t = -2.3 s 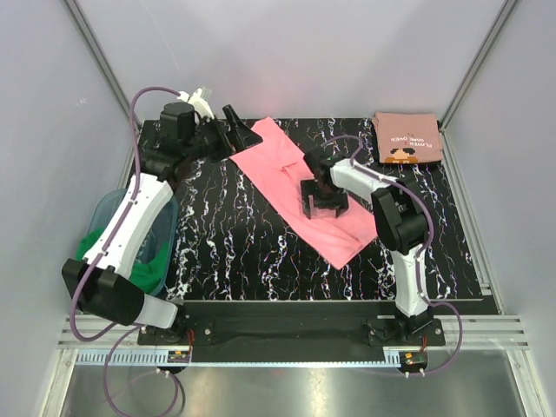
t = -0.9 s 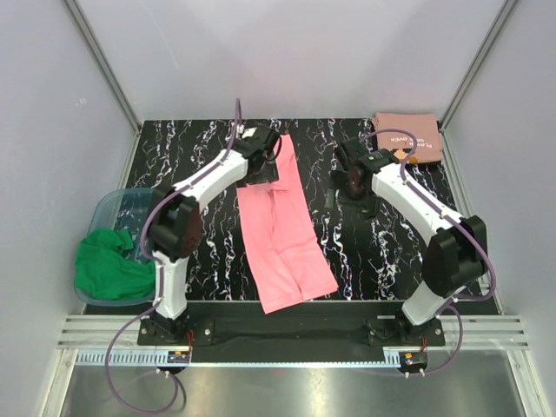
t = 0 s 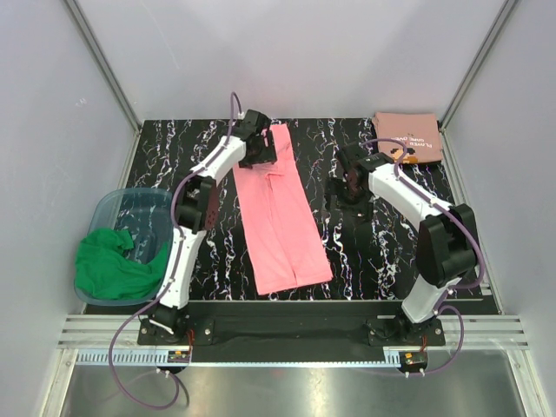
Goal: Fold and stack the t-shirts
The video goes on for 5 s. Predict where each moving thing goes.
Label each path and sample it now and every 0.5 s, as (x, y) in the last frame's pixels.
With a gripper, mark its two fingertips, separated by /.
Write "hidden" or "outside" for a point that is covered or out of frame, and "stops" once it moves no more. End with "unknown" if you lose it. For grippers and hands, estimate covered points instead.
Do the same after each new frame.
robot's left gripper: (253, 167)/(273, 162) (248, 159)/(272, 155) (238, 275)/(257, 266) (246, 291)/(256, 282) (252, 297)/(262, 288) (259, 293)/(264, 288) (259, 293)/(261, 291) (260, 293)/(261, 291) (260, 293)/(261, 291) (260, 292)/(261, 292) (254, 295)/(254, 295)
robot's right gripper: (324, 219)/(353, 226) (317, 243)/(338, 248) (312, 264)/(333, 267) (330, 275)/(339, 279) (332, 273)/(340, 277) (331, 277)/(339, 281) (326, 276)/(337, 282) (323, 273)/(334, 279) (326, 269)/(336, 274) (327, 274)/(329, 275) (323, 281)/(323, 281)

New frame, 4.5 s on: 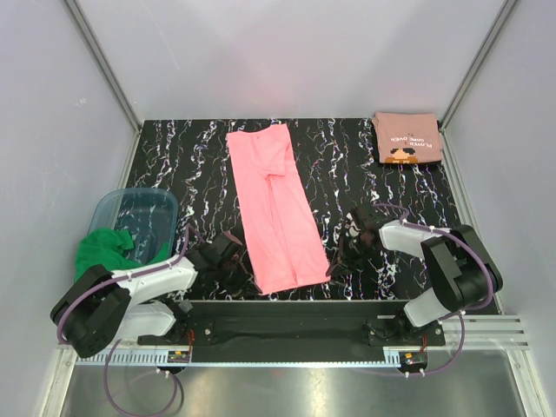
pink t-shirt: (277, 211) (275, 208) (272, 199) (270, 185) stops
robot's left gripper: (260, 292)/(261, 291) (253, 294)/(253, 294) (249, 240)/(249, 240) (239, 205)/(239, 205) (241, 197)/(241, 197) (240, 193)/(240, 193) (237, 193)/(241, 190) (228, 177)/(237, 171) (248, 222)/(254, 220) (249, 228)/(252, 226) (238, 238)/(242, 237)
robot's right gripper: (327, 275)/(329, 276) (322, 280)/(322, 280) (311, 225)/(311, 225) (303, 193)/(303, 193) (301, 187)/(301, 187) (300, 185)/(300, 185) (297, 182)/(298, 183) (297, 167)/(309, 175) (310, 203)/(312, 204) (294, 220)/(294, 220) (305, 228)/(305, 228)

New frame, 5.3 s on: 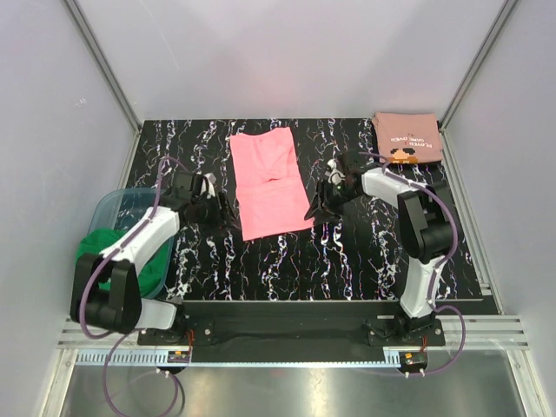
pink t-shirt: (270, 183) (270, 183) (270, 183) (270, 183) (270, 183) (270, 183) (273, 199) (278, 226) (280, 232) (279, 215) (281, 205)
robot's left gripper: (225, 233)/(240, 227) (233, 247)/(244, 239) (231, 248)/(244, 237) (235, 247)/(246, 235) (242, 243)/(251, 232) (247, 238)/(249, 236) (245, 244)/(245, 244) (240, 282)/(240, 282) (239, 270)/(239, 270) (237, 202)/(237, 202) (249, 180)/(249, 180)
robot's right gripper: (306, 219)/(314, 223) (311, 222)/(323, 229) (311, 222)/(318, 227) (313, 225)/(313, 225) (313, 225)/(313, 225) (313, 225)/(313, 225) (311, 233)/(311, 233) (320, 279)/(320, 279) (323, 266)/(323, 266) (316, 197)/(316, 197) (315, 179)/(315, 179)

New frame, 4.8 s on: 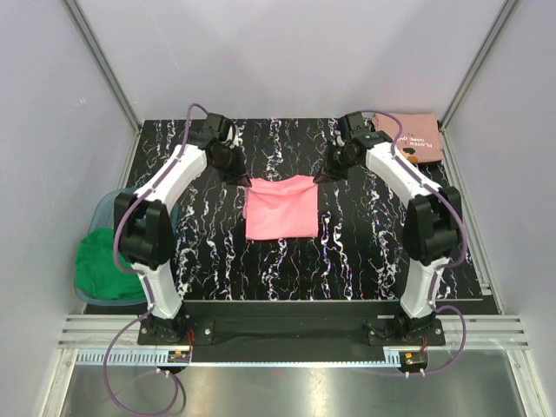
pink t-shirt: (281, 208) (281, 199) (281, 199) (281, 199) (281, 199) (281, 199) (281, 198) (279, 196) (279, 195) (279, 195) (285, 202)
robot's left gripper: (250, 185)/(250, 185) (241, 167)/(244, 165) (239, 160)/(250, 153) (239, 174)/(250, 169) (245, 173)/(252, 170) (251, 168)/(251, 168) (245, 163)/(245, 163) (238, 181)/(240, 180) (224, 164)/(232, 160) (249, 182)/(250, 182) (236, 194)/(237, 193)
robot's right gripper: (315, 181)/(315, 181) (310, 161)/(318, 166) (313, 152)/(328, 161) (308, 158)/(319, 164) (308, 162)/(316, 166) (311, 168)/(312, 169) (309, 166)/(309, 166) (297, 149)/(303, 153) (300, 156)/(313, 162) (298, 181)/(298, 181) (308, 215)/(308, 215)

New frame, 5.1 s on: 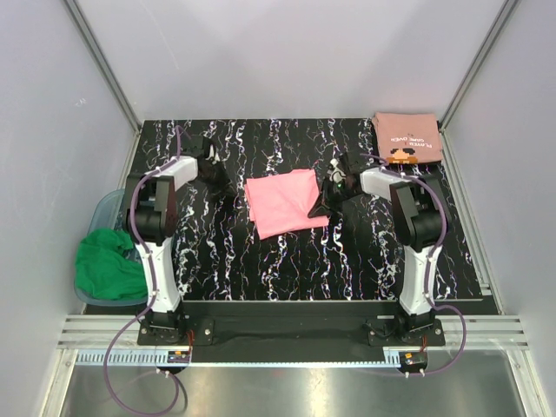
pink t-shirt: (286, 203) (286, 203) (286, 203) (285, 201) (284, 201) (283, 202) (277, 202) stops
robot's left gripper: (236, 194)/(237, 194) (268, 196)/(270, 195) (273, 225)/(274, 225) (269, 239)/(269, 239) (264, 185)/(266, 185) (251, 192)/(252, 192) (243, 187)/(252, 184) (305, 201)/(318, 208) (307, 212)/(318, 222) (310, 210)/(318, 218) (314, 215)/(314, 215)
robot's right gripper: (309, 215)/(310, 216) (307, 175)/(312, 178) (310, 178)/(311, 179) (303, 168)/(304, 169) (310, 181)/(314, 184) (316, 214)/(319, 216) (321, 198)/(330, 204) (351, 195)/(367, 206) (367, 212)/(384, 225) (364, 213)/(381, 226) (359, 211)/(375, 224)

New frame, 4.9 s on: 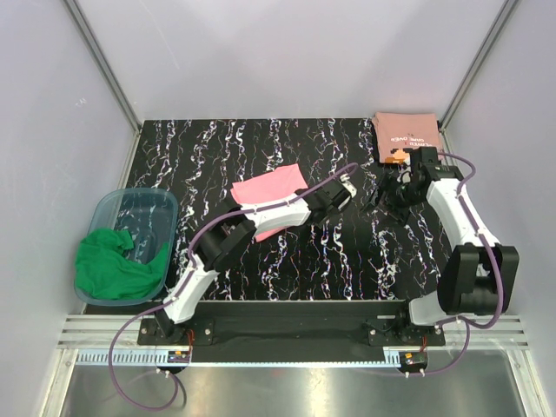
pink t-shirt: (275, 202) (272, 205) (274, 210) (276, 214) (277, 213) (279, 214) (280, 217) (309, 204) (339, 180) (366, 157) (382, 144)
robot's left gripper: (315, 215)/(315, 215) (303, 230)/(303, 230) (305, 224)/(305, 224) (302, 224)/(302, 224) (300, 220)/(300, 220) (299, 218)/(299, 218) (302, 223)/(302, 223) (279, 218)/(288, 223) (260, 228)/(269, 232) (256, 232)/(265, 236) (256, 236)/(264, 239)
robot's right gripper: (360, 211)/(377, 224) (354, 200)/(368, 215) (318, 191)/(331, 210) (309, 196)/(321, 214) (305, 198)/(315, 215) (302, 194)/(310, 208) (305, 203)/(305, 203) (334, 189)/(334, 189) (358, 143)/(358, 143) (378, 125)/(379, 125) (393, 115)/(393, 115)

